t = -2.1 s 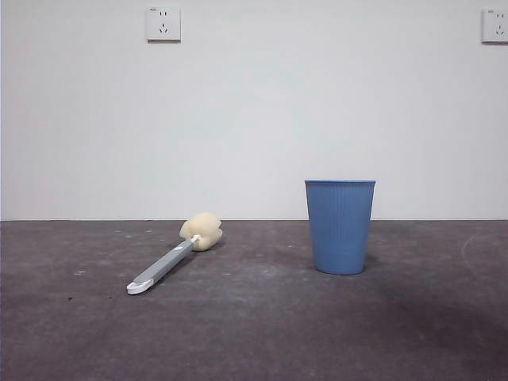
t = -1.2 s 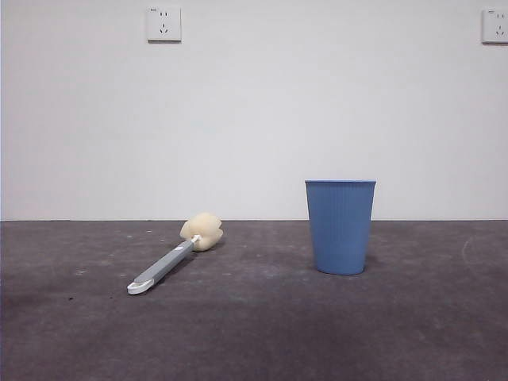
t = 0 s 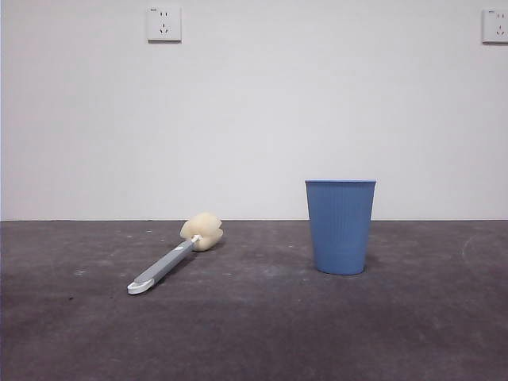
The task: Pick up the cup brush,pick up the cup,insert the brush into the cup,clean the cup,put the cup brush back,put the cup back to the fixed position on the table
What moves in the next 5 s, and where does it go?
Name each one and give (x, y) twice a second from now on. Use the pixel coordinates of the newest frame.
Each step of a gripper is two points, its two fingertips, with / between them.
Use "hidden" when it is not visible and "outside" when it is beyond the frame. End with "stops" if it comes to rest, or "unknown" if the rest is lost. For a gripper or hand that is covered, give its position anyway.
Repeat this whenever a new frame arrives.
cup brush with grey handle and cream sponge: (178, 252) (178, 252) (178, 252) (178, 252) (178, 252) (180, 252) (179, 205) (144, 98) (100, 46) (91, 46) (89, 46)
left gripper: outside outside (60, 151)/(123, 121) (132, 231)/(198, 232) (127, 262)/(191, 267) (148, 274)/(176, 282) (134, 222)/(153, 230) (88, 111)/(103, 116) (33, 60)/(48, 60) outside outside
right gripper: outside outside outside outside outside outside outside outside (329, 183)/(404, 202) (311, 208)/(378, 218) (307, 224)/(366, 231)

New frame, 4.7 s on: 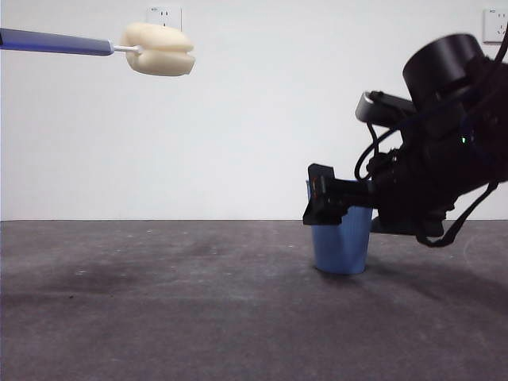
cup brush with grey handle and cream sponge: (89, 46) (89, 46) (99, 68) (128, 109) (161, 135) (191, 158) (192, 178) (192, 170) (199, 165) (187, 161) (173, 128)
blue ribbed plastic cup: (340, 226) (341, 223) (358, 210) (396, 181) (397, 160) (365, 164) (371, 181) (371, 177) (355, 173) (417, 134) (437, 51)
left gripper: outside outside outside (0, 116)/(5, 121) (21, 129)/(28, 135) (65, 156)/(70, 163) (66, 175)/(68, 182) (76, 168)/(78, 175) (96, 164)/(98, 171) (81, 166)/(83, 174) (110, 142)/(123, 149)
right gripper: (304, 222)/(368, 229) (309, 226)/(364, 233) (329, 228)/(384, 219) (387, 218)/(420, 196) (406, 206)/(409, 181) (386, 215)/(372, 185) (396, 231)/(375, 199) (392, 228)/(374, 197) (377, 225)/(360, 194) (428, 180)/(431, 153) (420, 81)/(464, 59)

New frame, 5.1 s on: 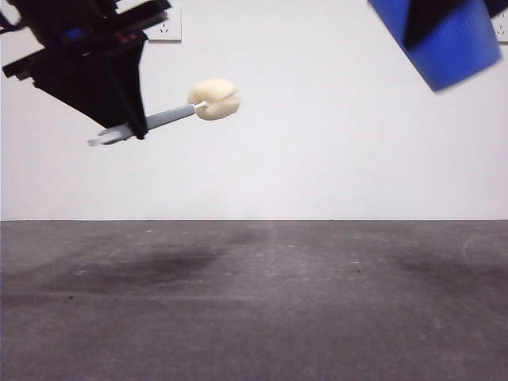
cup brush with grey handle and cream sponge: (170, 115) (178, 223) (182, 251) (184, 256) stops
blue ribbed plastic cup: (433, 24) (421, 4) (423, 7) (401, 27) (353, 112) (355, 196) (356, 225) stops
left gripper: (125, 132)/(142, 138) (141, 243)/(163, 251) (146, 276)/(173, 281) (132, 251)/(180, 249) (111, 128)/(153, 120) (76, 53)/(118, 37) (65, 38)/(107, 21) (60, 42)/(102, 25) (48, 49)/(87, 34) (57, 47)/(86, 19) (72, 34)/(86, 21)
right gripper: (408, 49)/(464, 28) outside outside outside (320, 123)/(382, 130) (323, 203)/(377, 209) (324, 232)/(376, 236) (324, 228)/(385, 230) (341, 180)/(418, 209) (409, 25)/(460, 71) (442, 13)/(460, 33)

